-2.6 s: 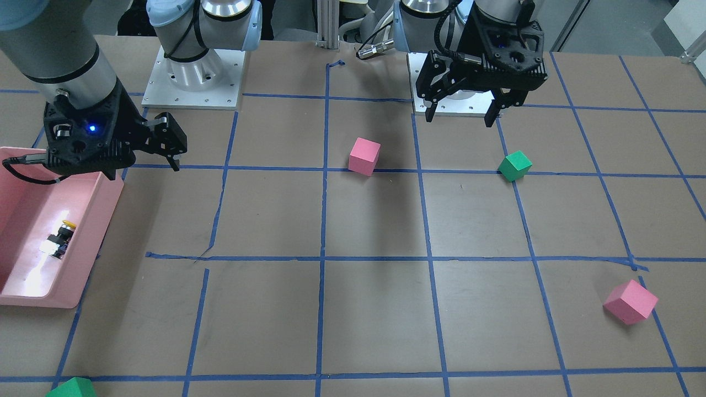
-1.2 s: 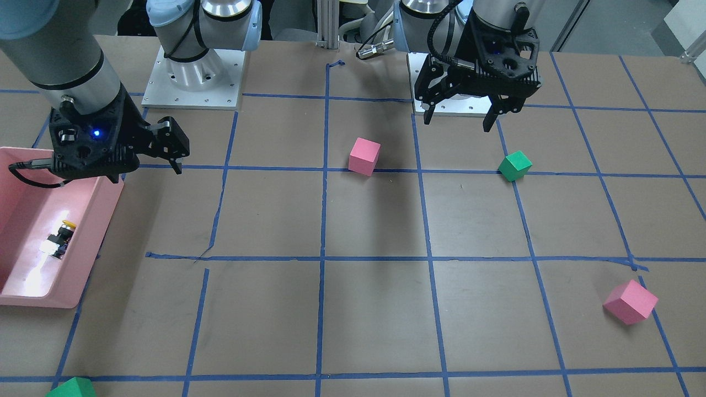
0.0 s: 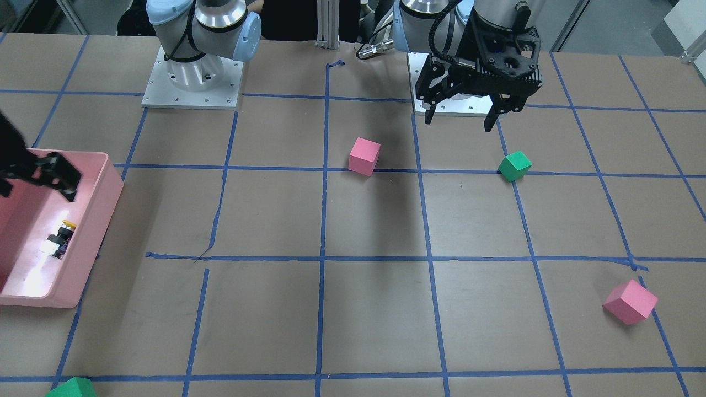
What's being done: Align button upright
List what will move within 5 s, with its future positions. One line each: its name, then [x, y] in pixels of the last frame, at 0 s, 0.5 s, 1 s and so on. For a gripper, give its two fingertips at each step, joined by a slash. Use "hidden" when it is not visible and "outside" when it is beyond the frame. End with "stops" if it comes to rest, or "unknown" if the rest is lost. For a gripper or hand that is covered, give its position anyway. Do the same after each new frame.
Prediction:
yellow-capped black push button: [62, 238] [62, 238] [62, 238] [62, 238] [62, 238] [60, 239] [51, 237] [29, 228] [19, 226] [136, 257] [208, 277]
robot's right gripper: [76, 197]/[17, 193] [22, 213]/outside [35, 221]/outside [57, 240]/[19, 227] [72, 241]/[36, 228] [77, 240]/[47, 230] [63, 237]/[50, 233] [45, 226]/[31, 221] [43, 227]/[26, 224] [157, 249]/[138, 248] [248, 266]/[230, 267]

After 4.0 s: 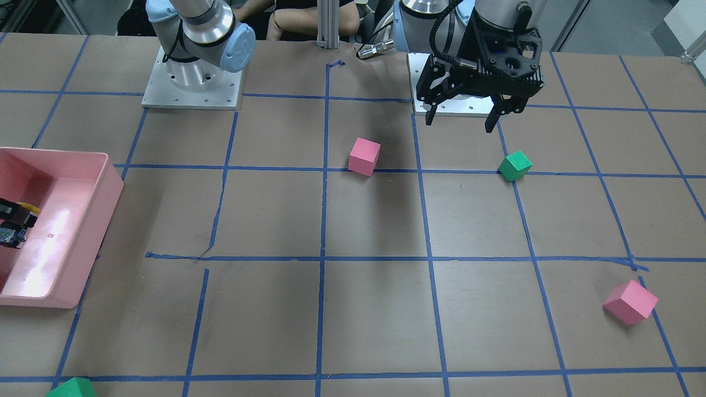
yellow-capped black push button: [15, 225] [132, 256] [208, 277] hidden hidden hidden hidden hidden [338, 291] stops
robot's left gripper: [486, 128]/[430, 124] [486, 128]/[430, 124] [486, 129]/[430, 124] [486, 129]/[431, 124] [486, 129]/[430, 124] [486, 128]/[431, 124] [486, 121]/[431, 119] [483, 118]/[430, 117] [469, 151]/[420, 153] [426, 179]/[381, 187] [385, 208]/[344, 218]
robot's right gripper: [41, 226]/[24, 223] [153, 248]/[134, 247] [245, 266]/[227, 267] [298, 274]/[282, 275] [330, 273]/[315, 275] [338, 281]/[323, 283] [343, 282]/[324, 284] [334, 269]/[290, 275] [240, 245]/[190, 248] [217, 195]/[167, 196] [224, 185]/[173, 186]

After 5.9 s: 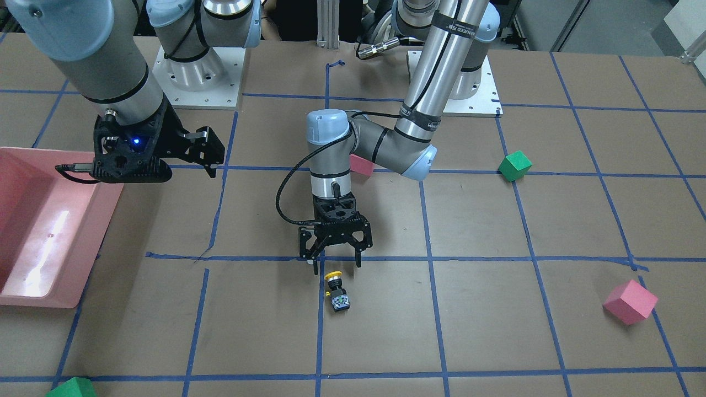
yellow-capped black push button: [338, 291] [337, 291] [337, 291] [336, 291] [338, 285] [333, 272] [321, 250] stops
robot's left gripper: [365, 252]/[328, 260] [364, 258]/[330, 264] [363, 262]/[331, 268] [354, 268]/[336, 271] [359, 268]/[341, 269] [351, 242]/[333, 245] [334, 222]/[319, 231] [333, 217]/[319, 227] [336, 223]/[323, 234] [350, 217]/[320, 243] [403, 213]/[365, 232]
robot's right gripper: [212, 174]/[159, 175] [199, 176]/[145, 175] [204, 175]/[150, 175] [205, 174]/[151, 174] [204, 173]/[150, 174] [204, 173]/[150, 173] [203, 172]/[149, 173] [203, 172]/[149, 173] [204, 171]/[151, 173] [205, 170]/[151, 173] [197, 170]/[143, 172]

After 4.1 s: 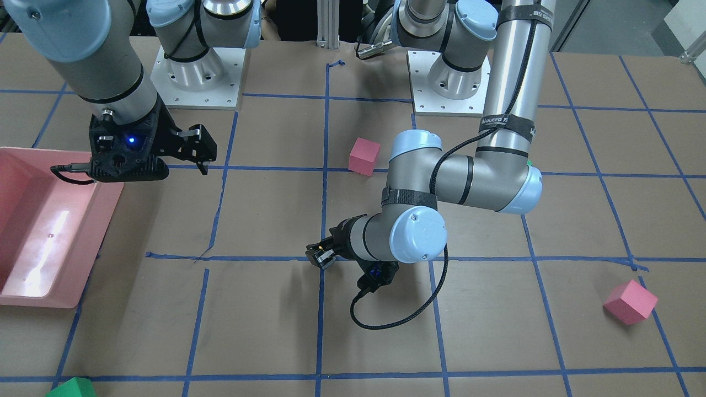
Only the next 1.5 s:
robot's left gripper: [338, 222]/[321, 236] [358, 218]/[327, 244] [423, 210]/[382, 225] [498, 178]/[447, 183]
robot's right gripper: [205, 171]/[151, 173] [205, 170]/[151, 173] [193, 170]/[138, 171] [192, 154]/[137, 155]

